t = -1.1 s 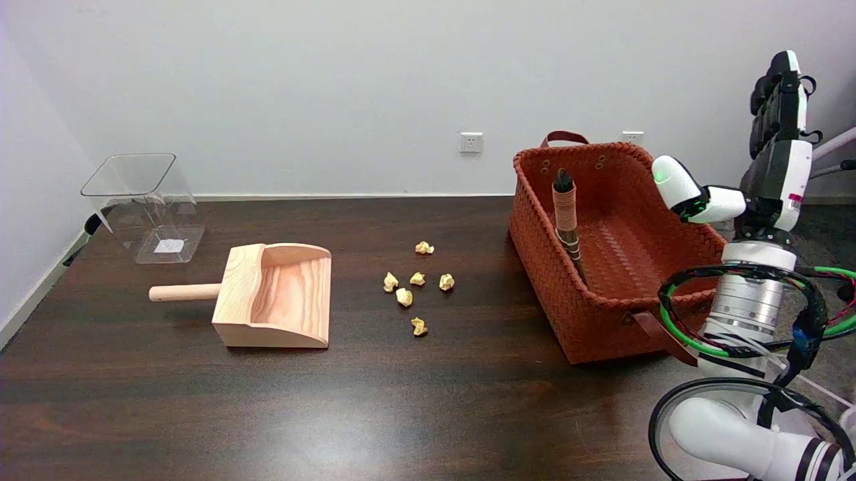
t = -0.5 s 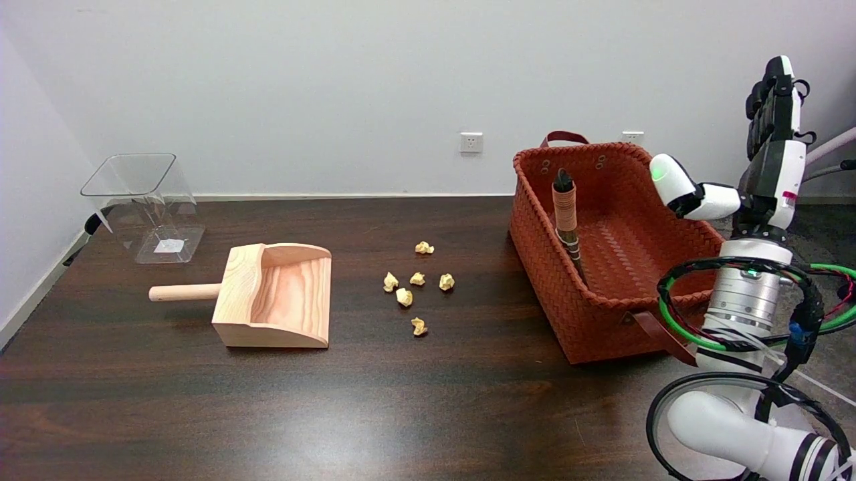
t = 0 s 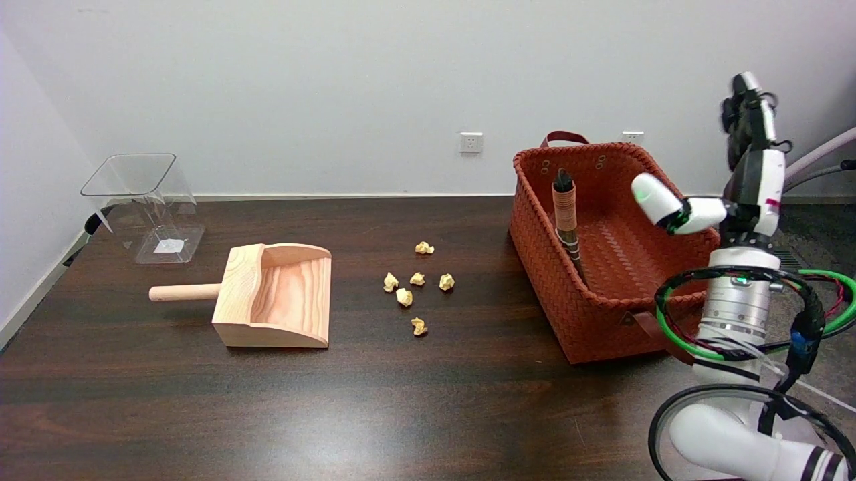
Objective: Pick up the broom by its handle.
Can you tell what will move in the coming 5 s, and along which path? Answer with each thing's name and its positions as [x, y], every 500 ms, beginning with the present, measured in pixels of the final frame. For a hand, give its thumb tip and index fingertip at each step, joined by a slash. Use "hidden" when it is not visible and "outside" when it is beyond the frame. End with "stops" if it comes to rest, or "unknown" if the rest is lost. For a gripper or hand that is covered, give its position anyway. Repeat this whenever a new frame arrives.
small broom with tan and black handle: [570, 240] [570, 240] [570, 240] [570, 240] [570, 240] [570, 240] [570, 242] [570, 240] [572, 233] [573, 226] [588, 186]
white five-fingered robot hand: [639, 180]/[745, 75] [579, 243]/[678, 104] [545, 249]/[624, 107] [534, 251]/[600, 115] [524, 256]/[575, 134] [513, 249]/[550, 147] [504, 235]/[531, 173] [504, 214]/[535, 186] [510, 194]/[537, 176] [516, 175]/[540, 166] [530, 134]/[551, 129]

